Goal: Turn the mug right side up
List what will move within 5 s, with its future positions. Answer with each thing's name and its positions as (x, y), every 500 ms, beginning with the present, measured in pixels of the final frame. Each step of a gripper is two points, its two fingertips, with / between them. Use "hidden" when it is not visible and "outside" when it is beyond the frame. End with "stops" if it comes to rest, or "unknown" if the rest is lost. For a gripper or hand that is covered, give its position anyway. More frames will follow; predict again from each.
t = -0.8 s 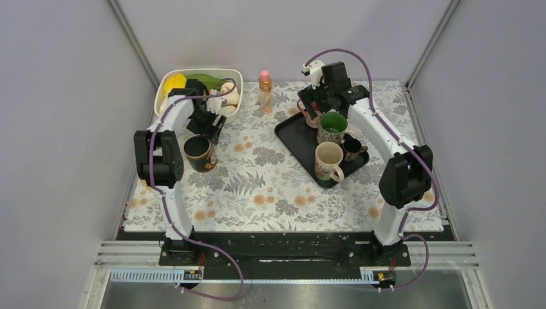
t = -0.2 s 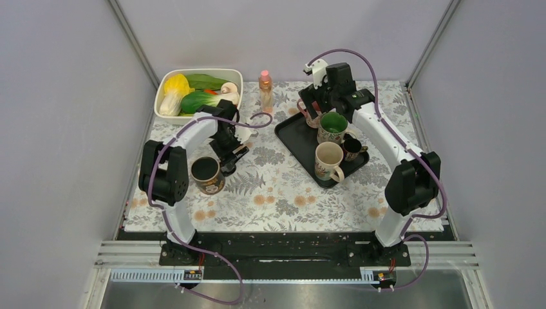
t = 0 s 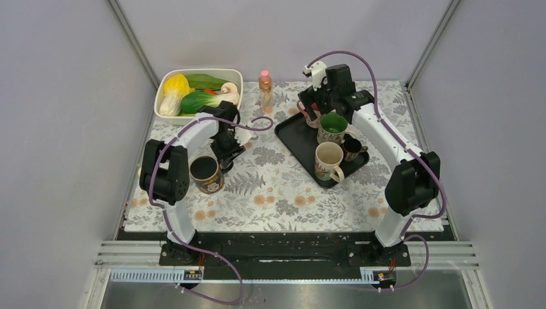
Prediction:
black patterned mug with red interior: (206, 174) (221, 158) (235, 142) (241, 136) (261, 131) (287, 127) (293, 127) stops
yellow mug: hidden hidden (160, 182) (160, 182) (160, 182) (160, 182) (160, 182) (154, 178) (148, 173) (145, 171) (180, 142)
robot's left gripper: (221, 160)/(226, 167) (227, 156)/(229, 158) (238, 127)/(240, 129) (242, 121)/(244, 123) (231, 109)/(246, 122) (196, 114)/(216, 129) (185, 150)/(198, 168) (179, 170)/(181, 192) (165, 170)/(158, 192) (164, 177)/(163, 178) (187, 134)/(188, 137)
robot's right gripper: (307, 111)/(327, 98) (299, 114)/(318, 100) (261, 137)/(271, 126) (244, 139)/(249, 130) (249, 140)/(250, 139) (284, 132)/(286, 130) (288, 131)/(290, 130) (283, 134)/(290, 125) (279, 131)/(290, 117) (279, 133)/(291, 119) (280, 130)/(294, 113)

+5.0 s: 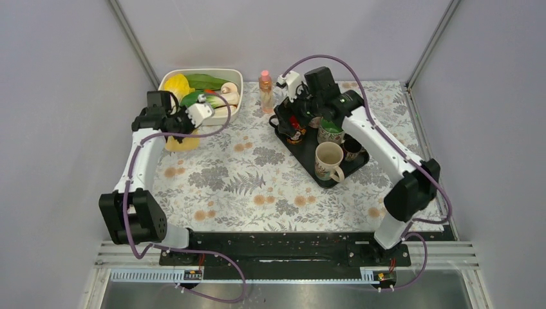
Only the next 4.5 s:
yellow mug: (183, 140) (226, 130) (247, 132) (284, 138) (297, 143) (302, 146) (304, 145) stops
robot's left gripper: (190, 129)/(191, 132) (228, 114)/(229, 115) (233, 107)/(239, 113) (190, 106)/(211, 114) (192, 118)/(212, 125) (192, 117)/(212, 125) (191, 117)/(212, 125) (189, 128)/(210, 130) (178, 141)/(200, 136) (180, 148)/(202, 143)
robot's right gripper: (279, 130)/(294, 113) (240, 134)/(252, 120) (237, 134)/(237, 133) (298, 151)/(297, 149) (309, 148)/(308, 146) (309, 153)/(308, 150) (309, 152)/(304, 140) (293, 126)/(303, 102) (376, 135)/(401, 142) (378, 153)/(401, 163)

